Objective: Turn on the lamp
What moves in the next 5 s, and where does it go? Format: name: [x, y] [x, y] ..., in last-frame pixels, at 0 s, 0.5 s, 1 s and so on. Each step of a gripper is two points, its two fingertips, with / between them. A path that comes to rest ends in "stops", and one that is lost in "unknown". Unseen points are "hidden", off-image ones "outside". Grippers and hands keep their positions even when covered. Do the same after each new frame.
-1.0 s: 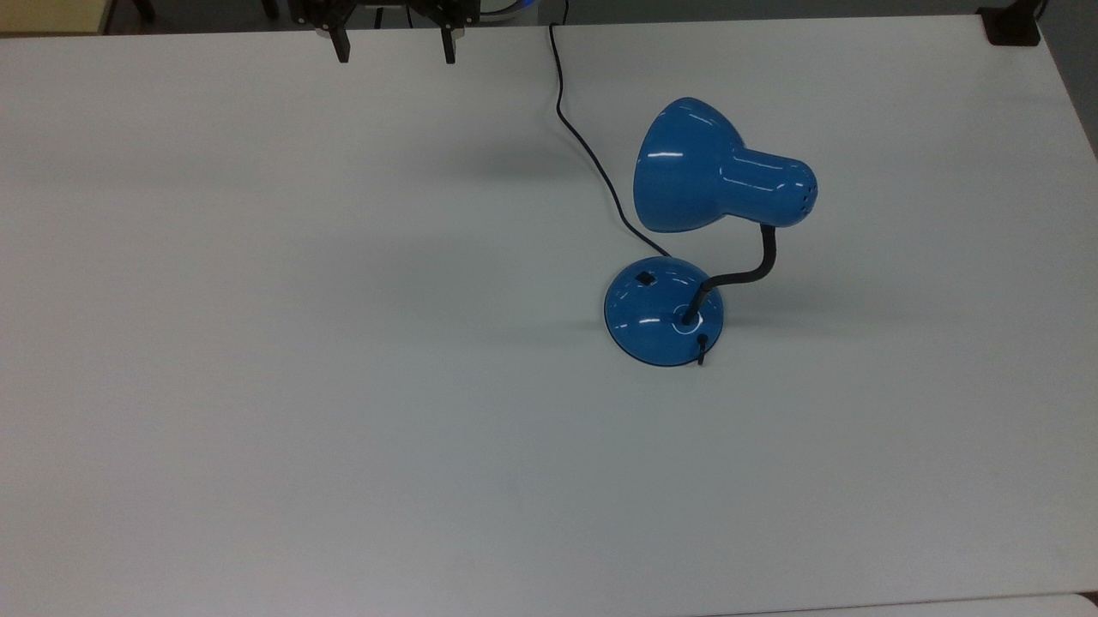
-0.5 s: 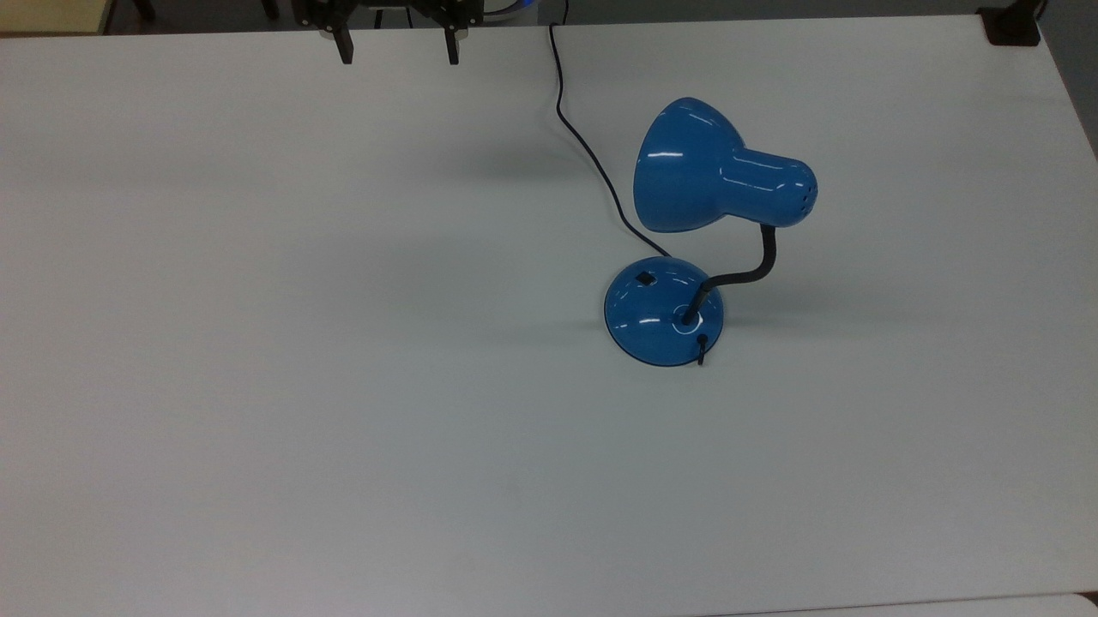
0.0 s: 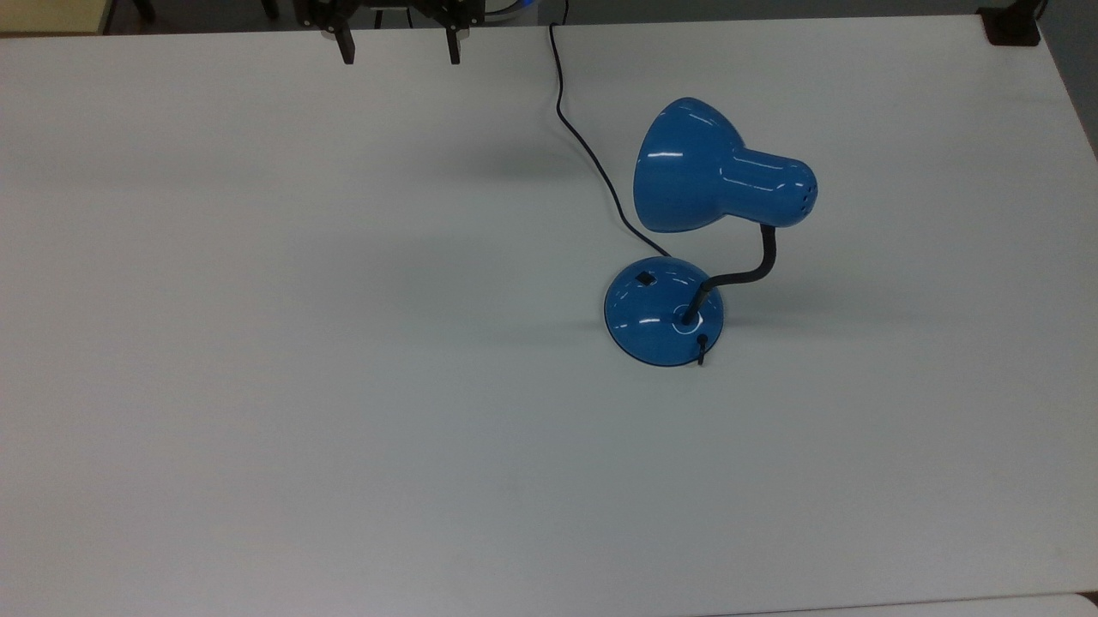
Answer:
gripper: [357, 57]/[451, 56] [365, 71]/[455, 52] [429, 108]/[499, 84] [534, 175]/[539, 174] [599, 236]/[600, 236] [633, 265]/[633, 265] [640, 279]/[641, 279] [647, 284]/[647, 284] [647, 284]/[647, 284] [587, 205]/[601, 205] [453, 96]/[521, 94]

